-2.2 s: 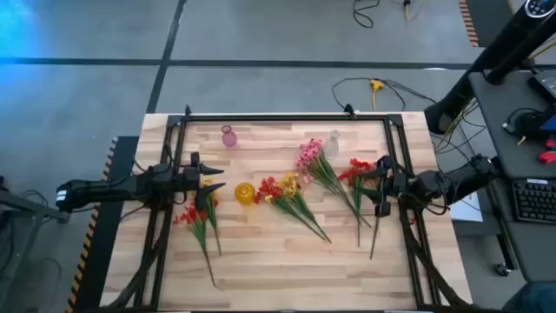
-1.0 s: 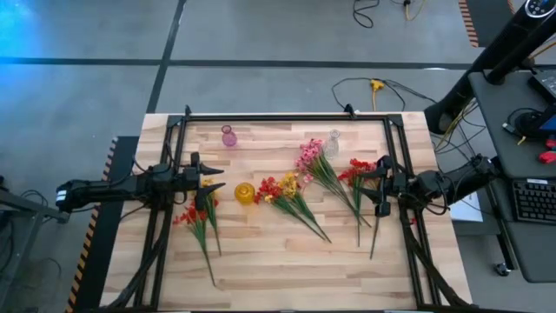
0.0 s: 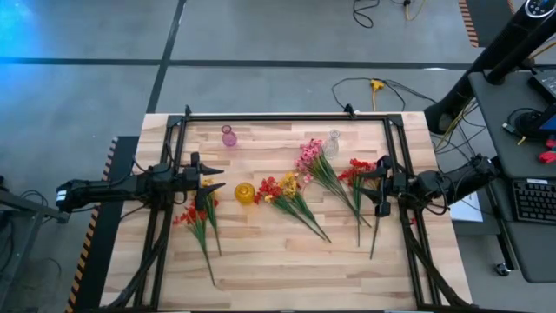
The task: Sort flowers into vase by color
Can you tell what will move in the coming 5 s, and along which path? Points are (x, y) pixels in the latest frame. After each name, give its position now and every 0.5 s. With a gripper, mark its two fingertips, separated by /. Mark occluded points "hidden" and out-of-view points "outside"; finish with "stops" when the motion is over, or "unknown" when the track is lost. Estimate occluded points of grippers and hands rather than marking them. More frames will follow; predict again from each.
robot's left gripper: (224, 173)/(225, 184) (224, 173)/(225, 184) (224, 173)/(225, 184) (223, 171)/(224, 180) (216, 160)/(214, 167) (213, 157)/(212, 166) (222, 162)/(222, 170) (231, 166)/(231, 175) (234, 162)/(234, 171) stops
robot's right gripper: (352, 191)/(353, 180) (352, 191)/(352, 180) (352, 191)/(353, 180) (352, 190)/(353, 179) (357, 175)/(358, 165) (348, 176)/(350, 166) (337, 180)/(339, 170) (316, 196)/(320, 186) (307, 213)/(311, 200) (301, 212)/(306, 198) (299, 208)/(303, 198)

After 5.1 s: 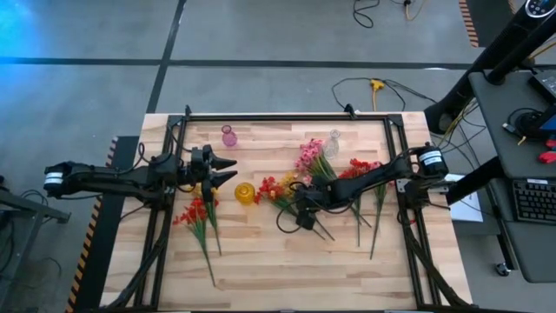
yellow flower bunch: (300, 200) (299, 197) (300, 182) (279, 170) (265, 166) (246, 160) (240, 159) (237, 160) (235, 160) (230, 165) (226, 169)
robot's left gripper: (237, 163)/(237, 172) (237, 164)/(238, 172) (237, 164)/(237, 172) (229, 152)/(230, 162) (225, 157)/(226, 167) (222, 184)/(220, 194) (221, 195)/(218, 205) (220, 188)/(219, 198) stops
robot's right gripper: (299, 207)/(302, 199) (301, 201)/(301, 201) (301, 184)/(301, 183) (278, 174)/(278, 174) (263, 172)/(263, 171) (245, 168)/(245, 167) (237, 164)/(237, 163) (236, 166)/(237, 166) (236, 167)/(236, 165) (234, 172)/(237, 164) (232, 182)/(236, 170)

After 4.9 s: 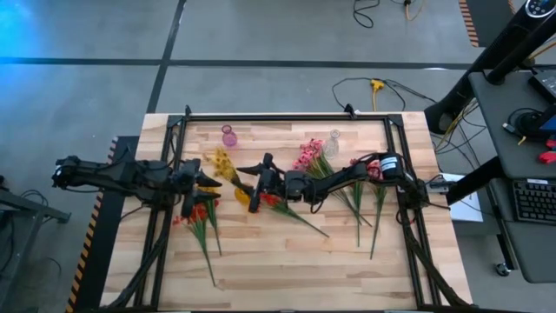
red flower bunch: (281, 204) (281, 204) (281, 204) (281, 204) (281, 204) (281, 204) (281, 204) (280, 205) (279, 206) (282, 191) (274, 142)
robot's left gripper: (221, 186)/(220, 196) (219, 187)/(219, 195) (220, 190)/(220, 197) (222, 194)/(222, 202) (222, 202)/(222, 211) (223, 201)/(224, 210) (224, 196)/(226, 205) (224, 196)/(226, 205) (224, 195)/(226, 204) (224, 195)/(225, 204) (221, 196)/(220, 207)
robot's right gripper: (232, 181)/(236, 169) (235, 185)/(240, 169) (265, 192)/(269, 175) (297, 207)/(300, 193) (306, 221)/(310, 206) (307, 224)/(310, 211) (301, 224)/(304, 212) (299, 224)/(301, 214) (300, 216)/(300, 216) (301, 204)/(301, 204) (290, 162)/(290, 162)

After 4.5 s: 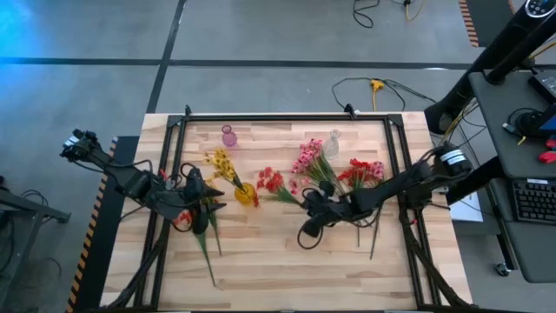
red flower bunch: (282, 191) (274, 142) (262, 101) (233, 89) (228, 81) (226, 77) (220, 86) (213, 88) (206, 89) (200, 90) (196, 115)
robot's left gripper: (224, 195)/(225, 204) (221, 196)/(220, 207) (215, 174)/(217, 185) (213, 172)/(214, 183) (211, 169)/(214, 180) (206, 160)/(210, 170) (193, 142)/(199, 151) (185, 136)/(191, 145) (186, 141)/(191, 151) (192, 147)/(195, 159) (212, 135)/(218, 151)
robot's right gripper: (301, 204)/(301, 204) (290, 162)/(290, 162) (271, 124)/(271, 124) (242, 112)/(242, 112) (238, 103)/(238, 103) (231, 101)/(231, 101) (227, 106)/(227, 106) (225, 105)/(225, 105) (223, 103)/(223, 103) (230, 103)/(230, 103) (226, 127)/(226, 127)

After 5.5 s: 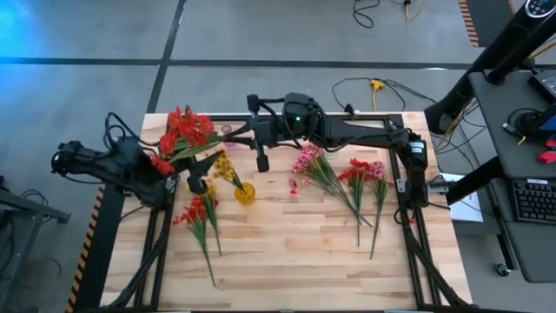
red flower bunch: (192, 140) (192, 141) (193, 142) (186, 138) (182, 114) (198, 90) (207, 89) (215, 89) (219, 88) (222, 88) (224, 89)
robot's left gripper: (218, 135)/(224, 151) (218, 135)/(224, 150) (224, 135)/(226, 142) (218, 129)/(218, 130) (207, 102)/(207, 103) (212, 98)/(213, 99) (222, 96)/(222, 96) (227, 96)/(227, 97) (224, 101)/(224, 101) (228, 101)/(229, 101) (228, 101)/(229, 101)
robot's right gripper: (224, 140)/(224, 140) (224, 140)/(224, 140) (225, 142)/(225, 141) (226, 138)/(225, 130) (242, 121)/(245, 109) (256, 120)/(259, 110) (279, 138)/(280, 133) (292, 151)/(292, 149) (295, 156)/(296, 154) stops

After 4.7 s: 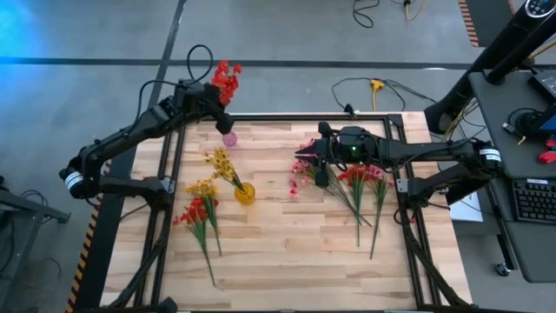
red flower bunch: (224, 89) (224, 89) (223, 91) (223, 94) (224, 95) (224, 97) (224, 100) (224, 105) (233, 106) stops
robot's left gripper: (228, 101)/(229, 101) (228, 104)/(228, 104) (229, 104)/(229, 104) (230, 106)/(230, 106) (229, 110)/(229, 111) (229, 109)/(231, 111) (226, 108)/(231, 113) (214, 114)/(221, 121) (200, 118)/(207, 124) (210, 136)/(214, 144) (213, 148)/(215, 156)
robot's right gripper: (295, 156)/(295, 154) (295, 155)/(295, 153) (295, 155)/(295, 153) (295, 155)/(295, 153) (295, 155)/(295, 153) (294, 154)/(294, 152) (294, 154)/(294, 152) (295, 154)/(295, 152) (304, 158)/(304, 156) (309, 161)/(310, 157) (314, 181)/(316, 173)

